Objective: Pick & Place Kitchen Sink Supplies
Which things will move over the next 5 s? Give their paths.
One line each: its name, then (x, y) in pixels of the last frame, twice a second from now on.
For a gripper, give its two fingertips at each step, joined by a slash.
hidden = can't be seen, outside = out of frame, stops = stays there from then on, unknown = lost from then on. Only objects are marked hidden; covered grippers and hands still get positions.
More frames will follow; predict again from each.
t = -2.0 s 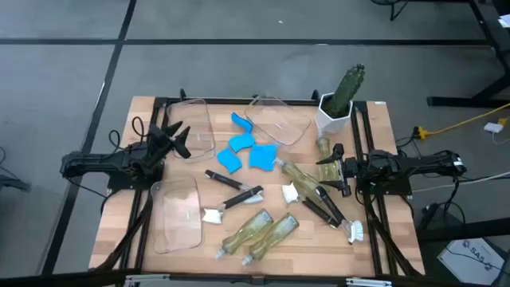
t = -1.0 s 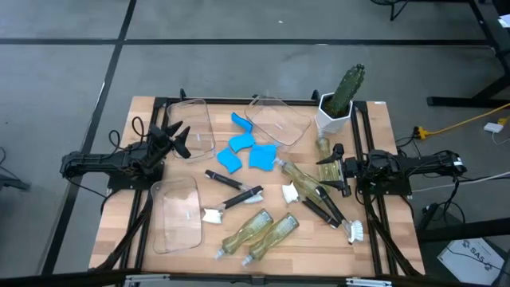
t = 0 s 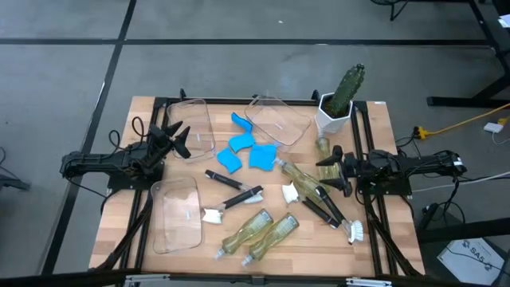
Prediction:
robot's right gripper: (318, 181)/(315, 166) (319, 162)/(319, 150) (321, 156)/(322, 143) (317, 157)/(321, 141) (297, 168)/(298, 150) (278, 191)/(274, 173) (268, 176)/(270, 159) (261, 169)/(262, 153) (257, 157)/(259, 141) (258, 160)/(259, 145) (258, 160)/(258, 152)

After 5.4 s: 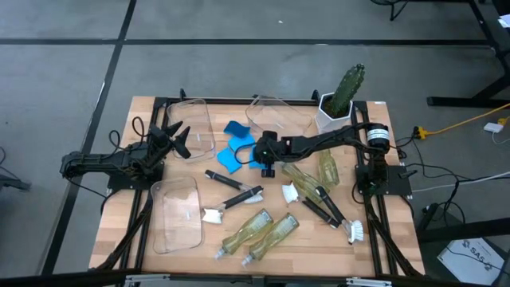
blue sponge: (261, 160) (257, 150) (255, 134) (258, 116) (271, 115) (273, 119) stops
robot's right gripper: (258, 156)/(258, 156) (248, 149)/(248, 149) (244, 136)/(244, 136) (262, 110)/(262, 110) (275, 111)/(275, 111) (276, 115)/(277, 112) (266, 114)/(270, 106) (244, 136)/(244, 125) (241, 144)/(240, 133) (241, 141)/(240, 131) (242, 134)/(242, 129)

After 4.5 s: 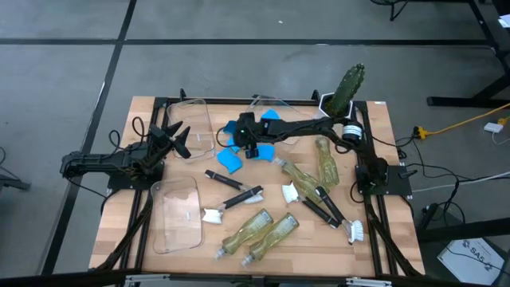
blue sponge with dark scouring side: (236, 129) (236, 127) (235, 126) (231, 124) (251, 120) (271, 114) (275, 113) (277, 114) (276, 115) (275, 122) (274, 122)
robot's right gripper: (241, 141)/(240, 131) (242, 134)/(242, 129) (244, 133)/(244, 132) (240, 128)/(240, 127) (262, 125)/(262, 124) (279, 122)/(279, 121) (284, 121)/(284, 121) (283, 121)/(283, 120) (283, 118)/(285, 115) (279, 124)/(284, 116) (269, 127)/(273, 118)

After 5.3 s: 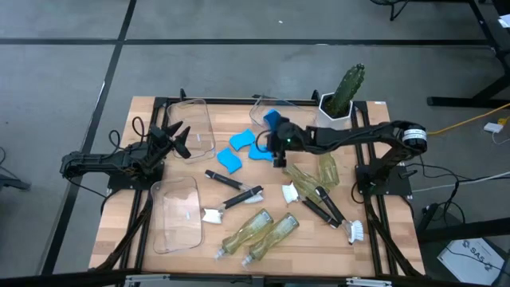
blue sponge: (261, 152) (261, 152) (261, 153) (261, 153) (259, 149) (262, 134) (265, 120) (273, 113) (273, 120) stops
robot's right gripper: (264, 147)/(265, 136) (261, 159)/(262, 149) (261, 161)/(262, 153) (262, 157)/(262, 157) (257, 154)/(257, 154) (257, 143)/(257, 143) (264, 123)/(264, 123) (275, 115)/(275, 115) (278, 121)/(278, 120) (276, 121)/(279, 115) (265, 119)/(268, 111)

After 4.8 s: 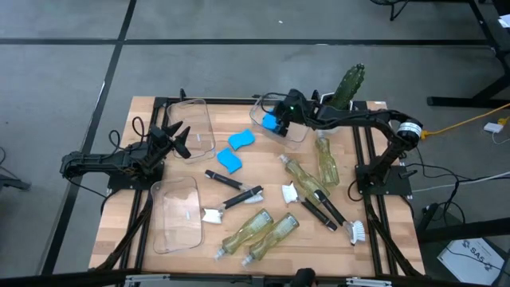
blue sponge: (241, 140) (241, 140) (241, 140) (241, 140) (241, 140) (242, 140) (245, 129) (260, 109) (268, 109) (273, 116) (275, 119)
robot's right gripper: (273, 115)/(277, 107) (256, 135)/(256, 125) (251, 142)/(250, 132) (249, 148)/(247, 140) (249, 145)/(248, 141) (249, 144)/(249, 144) (250, 134)/(250, 134) (267, 114)/(267, 114) (277, 115)/(277, 115) (280, 123)/(280, 122) (277, 126)/(280, 118)

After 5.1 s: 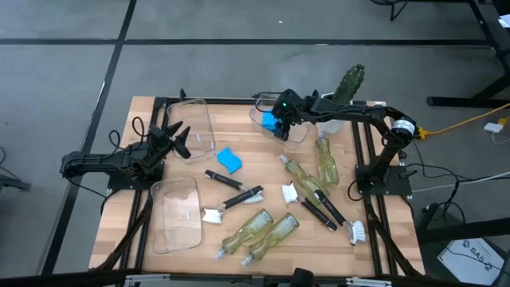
blue sponge: (229, 160) (229, 160) (229, 160) (229, 160) (229, 157) (236, 153) (244, 148) (247, 144) (253, 139) (264, 124) (269, 111)
clear plastic container: (176, 214) (176, 214) (176, 214) (169, 217) (164, 218) stops
black-handled dish brush: (234, 186) (234, 186) (234, 186) (225, 182) (218, 181) stops
black-handled dish brush: (230, 205) (230, 205) (230, 205) (223, 205) (219, 203) (222, 203) stops
robot's right gripper: (275, 125)/(278, 116) (258, 141)/(259, 131) (244, 173)/(240, 163) (237, 174)/(233, 164) (237, 166)/(234, 159) (243, 164)/(242, 162) (250, 157)/(250, 156) (253, 146)/(253, 146) (261, 146)/(261, 146) (270, 130)/(270, 130) (277, 119)/(277, 118)

